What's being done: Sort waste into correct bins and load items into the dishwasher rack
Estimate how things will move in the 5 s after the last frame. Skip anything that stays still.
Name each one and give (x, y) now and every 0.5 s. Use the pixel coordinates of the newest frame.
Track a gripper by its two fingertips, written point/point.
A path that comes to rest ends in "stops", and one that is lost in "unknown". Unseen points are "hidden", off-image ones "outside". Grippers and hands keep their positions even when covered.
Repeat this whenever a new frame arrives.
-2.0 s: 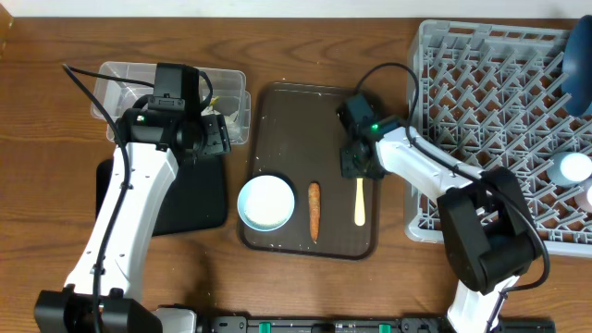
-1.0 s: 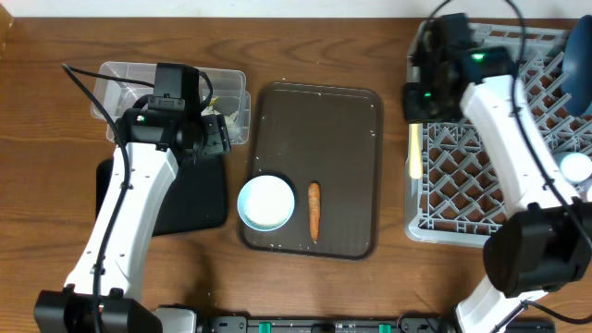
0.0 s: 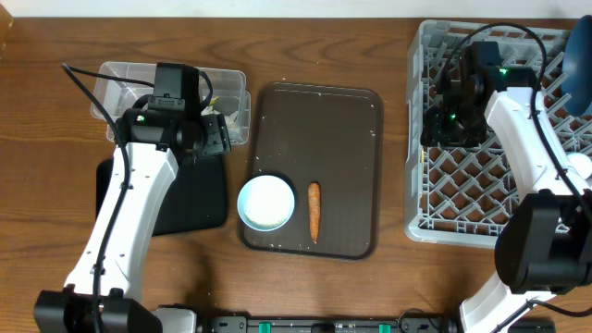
light blue bowl: (265, 203) (265, 203) (265, 203) (265, 203) (265, 203) (265, 197) (250, 182) (210, 168) (189, 166) (194, 171) (193, 173)
white rice: (266, 203) (266, 203) (266, 203) (266, 203) (266, 203) (266, 199) (251, 185) (210, 174) (184, 181) (185, 194) (191, 197)
robot's left gripper: (188, 142)/(222, 136) (188, 142)/(222, 136) (232, 156)/(266, 155) (273, 189)/(305, 194) (283, 194)/(303, 196) (292, 199)/(293, 199) (288, 192)/(289, 192) (232, 154)/(233, 153) (195, 156)/(195, 155) (193, 158)/(192, 157) (182, 156)/(182, 155)
robot's right gripper: (423, 142)/(445, 143) (411, 115)/(437, 114) (401, 111)/(429, 109) stops

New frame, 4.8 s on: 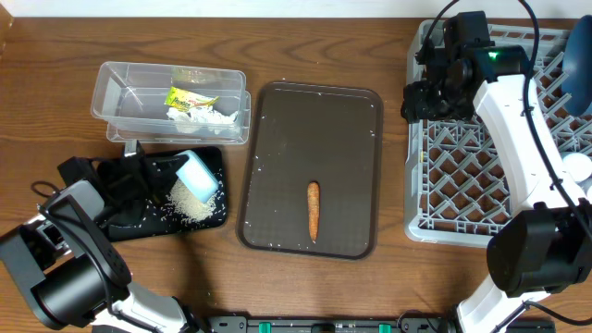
light blue bowl: (196, 176) (189, 169) (186, 165) (188, 162) (186, 156) (186, 151) (208, 146) (263, 142) (281, 130) (297, 137) (315, 140)
robot's left gripper: (186, 157)/(186, 157) (179, 151)/(178, 151) (178, 149)/(178, 149) (178, 147)/(178, 146) (183, 141)/(183, 140) (182, 135)/(182, 135) (198, 132)/(198, 132) (287, 132)/(287, 131) (302, 125)/(303, 126) (322, 140)/(326, 141) (297, 147)/(315, 153)

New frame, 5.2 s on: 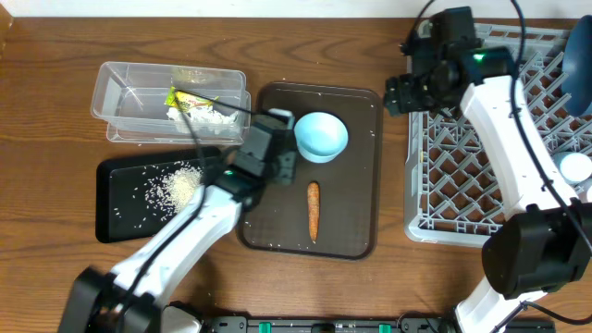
light blue bowl: (321, 137) (309, 133) (308, 140) (306, 144) (318, 143) (322, 134) (428, 70) hidden hidden (534, 98) (531, 100)
robot's left gripper: (270, 150)/(290, 154) (229, 156)/(253, 157) stops
robot's right gripper: (382, 102)/(414, 97) (343, 106)/(368, 100) (314, 138)/(331, 133) (326, 143)/(338, 140) (339, 138)/(341, 138) (347, 130)/(347, 130) (460, 62)/(460, 62) (585, 47)/(585, 47) (563, 75)/(563, 75) (546, 89)/(546, 89) (546, 85)/(546, 85)

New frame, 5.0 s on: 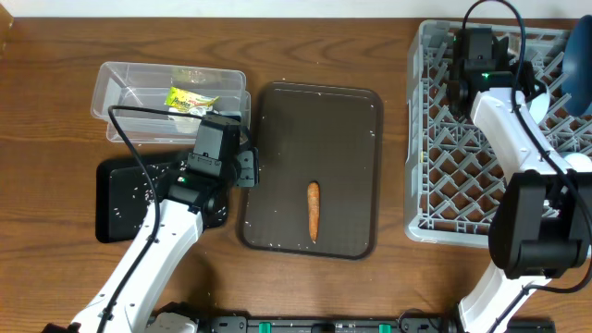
light blue bowl: (531, 100) (532, 100) (521, 106) (512, 111) hidden (491, 135) stops
orange carrot: (314, 211) (314, 211) (314, 211) (314, 211) (314, 211) (314, 211) (314, 211) (314, 211) (292, 209) (239, 203) (186, 197)
robot's left gripper: (227, 155)/(254, 156) (227, 156)/(254, 157) (227, 156)/(254, 157) (226, 156)/(254, 157) (224, 156)/(256, 157) (247, 166)/(279, 171) (293, 189)/(323, 196) (301, 194)/(327, 197) (310, 194)/(320, 195) (275, 169)/(283, 168) (155, 162)/(162, 156)
robot's right gripper: (546, 85)/(546, 85) (547, 84)/(547, 84) (550, 86)/(550, 86) (506, 107)/(514, 102) (468, 114)/(500, 104) (412, 106)/(458, 93) (406, 108)/(451, 96) stops

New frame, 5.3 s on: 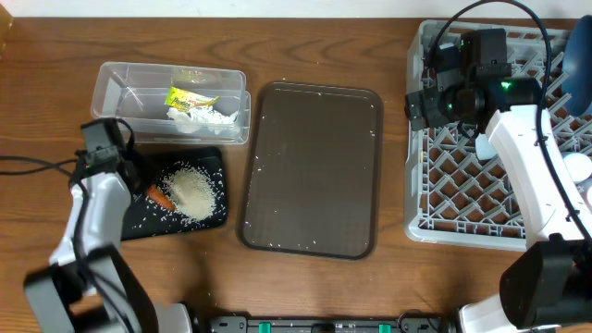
robot's left gripper: (135, 184)/(142, 177) (132, 198)/(149, 180) (142, 143)/(174, 128) (178, 201)/(216, 191) (165, 194)/(207, 186) (156, 200)/(203, 193) stops
robot's right gripper: (407, 111)/(451, 99) (406, 112)/(450, 100) (414, 87)/(459, 85) (459, 132)/(503, 145) (457, 129)/(507, 136) (474, 162)/(528, 178) (467, 189)/(520, 206) (466, 194)/(519, 211) (479, 170)/(534, 183) (461, 178)/(512, 186) (444, 186)/(494, 191)

